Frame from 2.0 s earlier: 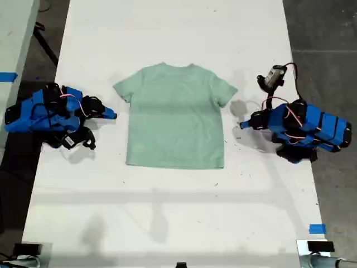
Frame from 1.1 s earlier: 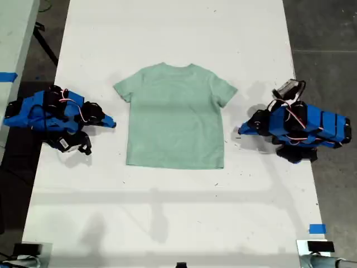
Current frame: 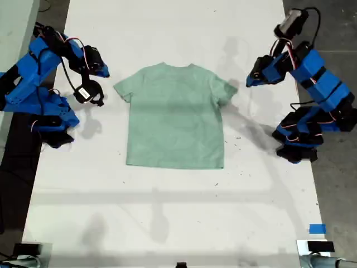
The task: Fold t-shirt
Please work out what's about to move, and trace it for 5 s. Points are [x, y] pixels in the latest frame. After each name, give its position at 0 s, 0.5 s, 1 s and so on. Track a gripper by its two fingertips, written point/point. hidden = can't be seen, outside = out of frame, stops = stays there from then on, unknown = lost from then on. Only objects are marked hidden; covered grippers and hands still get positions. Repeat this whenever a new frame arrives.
mint green t-shirt: [175, 115] [175, 115] [175, 115] [177, 115] [179, 115] [180, 116] [177, 117] [177, 117] [177, 117] [177, 117] [164, 109]
robot's left gripper: [107, 76]/[107, 76] [104, 72]/[116, 71] [107, 78]/[120, 76] [111, 80]/[124, 79] [111, 80]/[124, 78] [111, 81]/[124, 79] [112, 81]/[125, 79] [113, 80]/[125, 79] [126, 81]/[138, 81] [129, 84]/[135, 83] [123, 72]/[123, 71]
robot's right gripper: [249, 84]/[249, 84] [246, 77]/[232, 72] [247, 88]/[231, 86] [243, 94]/[229, 92] [240, 88]/[239, 88] [215, 76]/[214, 76] [191, 88]/[191, 87] [194, 82]/[180, 79] [207, 78]/[195, 76] [214, 84]/[204, 83] [223, 87]/[215, 86]

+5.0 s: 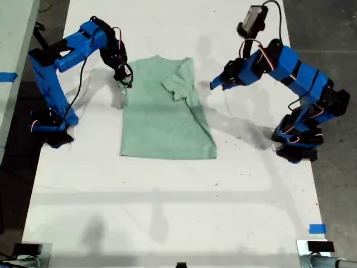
mint green t-shirt: [164, 109] [166, 111] [169, 111] [170, 112] [170, 112] [173, 112] [170, 112] [167, 113] [167, 113] [164, 114] [161, 115]
robot's left gripper: [123, 72]/[123, 71] [152, 71]/[152, 71] [171, 66]/[183, 67] [145, 84]/[156, 88] [131, 109]/[141, 114] [131, 110]/[141, 114] [131, 110]/[141, 114] [130, 110]/[140, 114] [124, 134]/[134, 139] [126, 149]/[136, 153] [127, 149]/[127, 149]
robot's right gripper: [223, 87]/[215, 86] [228, 91]/[221, 89] [233, 97]/[227, 95] [230, 119]/[222, 119] [223, 140]/[209, 141] [220, 146]/[219, 146] [201, 143]/[201, 143] [186, 149]/[171, 151] [199, 132]/[186, 134] [200, 131]/[188, 133] [204, 132]/[193, 134]

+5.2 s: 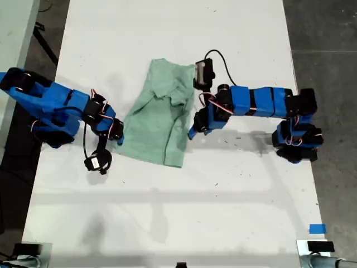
mint green t-shirt: [160, 116] [162, 116] [166, 116] [166, 116] [166, 116] [166, 116] [166, 116] [166, 125] [168, 116] [170, 109] [172, 104]
robot's left gripper: [120, 143]/[121, 143] [147, 156]/[149, 157] [139, 138]/[153, 148] [120, 142]/[126, 145] [132, 145]/[145, 152] [135, 152]/[148, 159] [141, 158]/[142, 158] [136, 165]/[136, 166] [138, 150]/[139, 150] [146, 101]/[146, 101] [149, 86]/[159, 88]
robot's right gripper: [205, 133]/[194, 134] [206, 132]/[195, 134] [206, 132]/[196, 134] [205, 144]/[196, 145] [198, 151]/[184, 153] [195, 157]/[182, 159] [189, 161]/[188, 161] [193, 164]/[192, 164] [192, 144]/[191, 144] [191, 101]/[190, 101] [196, 91]/[188, 89]

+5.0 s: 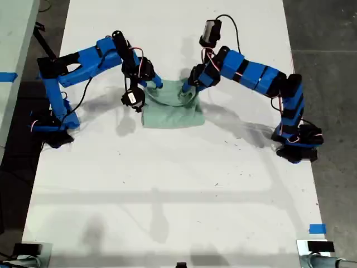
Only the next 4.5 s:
robot's left gripper: [149, 86]/[159, 88] [128, 55]/[140, 53] [112, 86]/[112, 86] [117, 114]/[117, 114] [116, 115]/[116, 115] [116, 115]/[116, 115] stops
robot's right gripper: [196, 91]/[188, 89] [223, 67]/[210, 63] [255, 98]/[254, 98] [220, 112]/[220, 112] [176, 117]/[176, 117] [174, 115]/[174, 115] [175, 102]/[175, 102] [184, 66]/[184, 66] [197, 58]/[197, 58] [242, 119]/[242, 119]

